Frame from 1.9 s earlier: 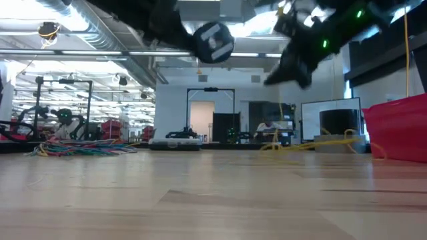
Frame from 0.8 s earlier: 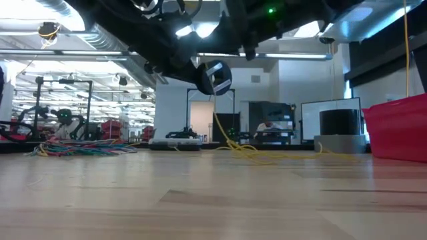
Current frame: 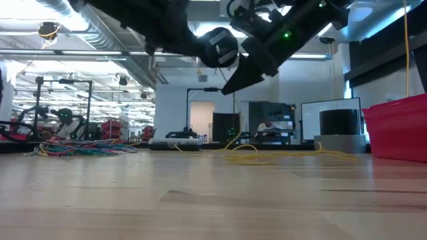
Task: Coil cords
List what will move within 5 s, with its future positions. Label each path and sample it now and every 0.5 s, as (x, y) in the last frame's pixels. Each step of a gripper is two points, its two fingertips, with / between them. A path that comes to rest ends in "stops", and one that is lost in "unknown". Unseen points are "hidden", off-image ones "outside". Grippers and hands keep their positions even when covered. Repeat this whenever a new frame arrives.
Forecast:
black spool with white labels: (218, 47) (211, 45) (211, 45) (211, 45) (211, 54) (211, 68) (211, 79) (207, 80) (211, 77) (212, 64) (214, 51)
yellow cord: (259, 150) (252, 147) (252, 147) (252, 147) (256, 139) (261, 126) (262, 121) (251, 128) (240, 135) (238, 138) (236, 140)
robot's left gripper: (205, 49)/(205, 49) (198, 51)/(198, 51) (198, 52)/(198, 52) (198, 53)/(198, 53) (198, 53)/(198, 53) (195, 63)/(195, 63) (197, 82)/(197, 82) (196, 85)/(196, 85) (202, 79)/(202, 79) (211, 53)/(211, 53) (203, 51)/(203, 51)
robot's right gripper: (226, 98)/(226, 98) (247, 75)/(247, 75) (249, 118)/(248, 115) (225, 129)/(226, 125) (249, 118)/(249, 118) (268, 62)/(268, 62) (248, 57)/(248, 57) (225, 58)/(225, 58) (209, 74)/(210, 75) (217, 101)/(217, 101) (235, 86)/(236, 86)

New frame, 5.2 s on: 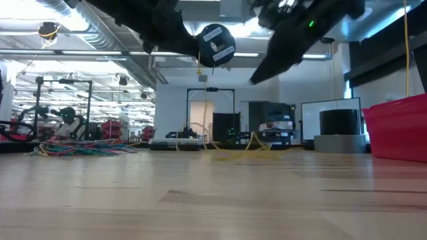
black spool with white labels: (214, 45) (214, 46) (214, 47) (213, 47) (203, 36) (191, 20) (191, 20) (191, 20) (191, 20) (175, 11) (155, 23)
yellow cord: (235, 141) (230, 141) (225, 140) (231, 138) (232, 134) (216, 131) (214, 132) (210, 132) (221, 122) (245, 109) (267, 53)
robot's left gripper: (202, 52)/(202, 52) (202, 52)/(202, 52) (202, 53)/(202, 53) (201, 54)/(201, 54) (186, 38)/(186, 38) (180, 26)/(180, 26) (180, 26)/(180, 26) (180, 26)/(180, 26) (180, 26)/(180, 26) (162, 13)/(162, 13) (143, 28)/(143, 28)
robot's right gripper: (252, 81)/(252, 83) (263, 119)/(260, 118) (246, 150)/(245, 142) (263, 141)/(263, 138) (285, 62)/(285, 62) (254, 72)/(255, 72) (203, 120)/(204, 114) (194, 114)/(196, 110) (206, 110)/(206, 109) (260, 49)/(260, 49) (326, 29)/(326, 29)

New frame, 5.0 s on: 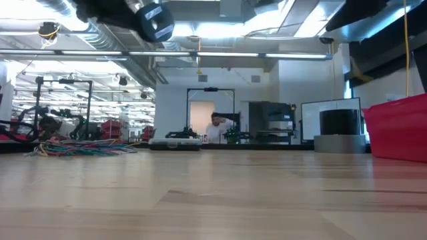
black spool with white labels: (155, 23) (121, 53) (106, 65) (97, 76) (124, 60) (147, 40) (145, 42) (141, 45) (105, 65) (74, 88) (72, 89)
yellow cord: (267, 53) (250, 77) (244, 50) (221, 122) (195, 144) (193, 143) (201, 141) (220, 137) (274, 123) (260, 117) (250, 122)
robot's left gripper: (143, 28)/(143, 28) (111, 55)/(111, 55) (95, 66)/(95, 66) (77, 78)/(77, 78) (124, 55)/(124, 55) (135, 43)/(135, 43) (134, 44)/(134, 44) (129, 49)/(129, 49) (94, 66)/(94, 66) (62, 84)/(62, 84) (61, 84)/(61, 84)
robot's right gripper: (326, 29)/(326, 29) (343, 23)/(344, 23) (351, 30)/(352, 30) (355, 50)/(359, 48) (293, 63)/(293, 65) (199, 124)/(203, 116) (176, 140)/(181, 134) (223, 129)/(223, 128) (321, 114)/(321, 114) (327, 86)/(327, 86) (335, 78)/(335, 78)

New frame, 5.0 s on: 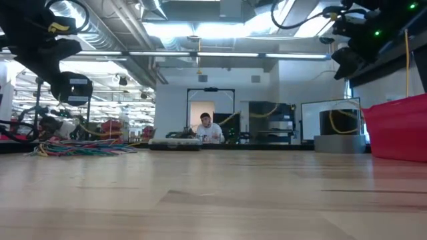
black spool with white labels: (72, 89) (108, 72) (144, 53) (171, 40) (179, 36) (177, 29) (173, 22) (160, 46) (158, 59) (159, 63) (159, 64)
yellow cord: (250, 122) (257, 142) (257, 148) (257, 147) (257, 147) (257, 147) (258, 147) (260, 146) (260, 146) (254, 146) (246, 147)
robot's left gripper: (61, 84)/(61, 84) (96, 76)/(96, 76) (147, 32)/(147, 32) (163, 44)/(163, 44) (172, 41)/(172, 41) (172, 40)/(172, 40) (161, 20)/(161, 20) (147, 48)/(147, 48) (147, 60)/(147, 60) (148, 63)/(148, 63) (148, 64)/(148, 64)
robot's right gripper: (335, 78)/(335, 78) (325, 81)/(328, 82) (269, 46)/(268, 55) (184, 69)/(191, 69) (150, 73)/(161, 73) (150, 68)/(154, 70) (171, 80)/(171, 80) (189, 69)/(189, 69) (179, 56)/(180, 56) (166, 38)/(169, 40) (198, 67)/(199, 67)

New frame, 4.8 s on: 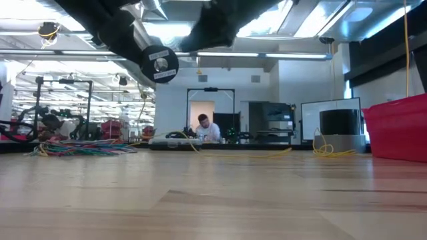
black spool with white labels: (159, 64) (159, 64) (159, 64) (159, 64) (159, 65) (174, 69) (189, 74) (196, 59) (197, 32) (198, 16) (198, 16)
yellow cord: (246, 147) (246, 147) (246, 147) (250, 147) (275, 139) (274, 142) (274, 144) (273, 144) (273, 142) (271, 140) (269, 140)
robot's left gripper: (148, 64)/(148, 64) (149, 64)/(149, 64) (148, 64)/(148, 64) (147, 64)/(147, 64) (148, 65)/(148, 65) (169, 76)/(169, 76) (184, 81)/(184, 81) (187, 58)/(187, 58) (185, 40)/(185, 40) (184, 14)/(184, 14) (188, 30)/(188, 30)
robot's right gripper: (181, 48)/(183, 50) (173, 101)/(178, 100) (151, 141)/(156, 129) (165, 135)/(166, 134) (230, 79)/(230, 79) (209, 46)/(209, 46) (180, 59)/(181, 59) (196, 105)/(196, 105) (187, 85)/(187, 85) (199, 100)/(199, 100) (170, 67)/(170, 67)

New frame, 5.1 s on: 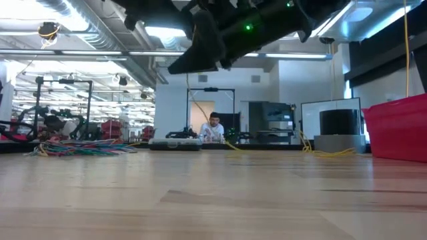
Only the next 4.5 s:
black spool with white labels: (198, 16) (192, 27) (190, 24) (190, 25) (190, 28) (191, 46) (204, 65) (215, 58) (213, 51) (207, 51)
robot's left gripper: (189, 28)/(189, 28) (180, 33)/(180, 33) (179, 31)/(179, 31) (179, 31)/(179, 31) (178, 32)/(178, 32) (180, 54)/(180, 54) (192, 71)/(192, 71) (206, 63)/(206, 63) (198, 50)/(198, 50) (194, 57)/(194, 57)
robot's right gripper: (171, 70)/(171, 70) (233, 105)/(233, 105) (219, 74)/(221, 73) (200, 97)/(204, 95) (221, 94)/(221, 94) (231, 42)/(231, 42) (216, 37)/(216, 37) (193, 42)/(193, 43) (212, 81)/(213, 81) (220, 79)/(222, 79)

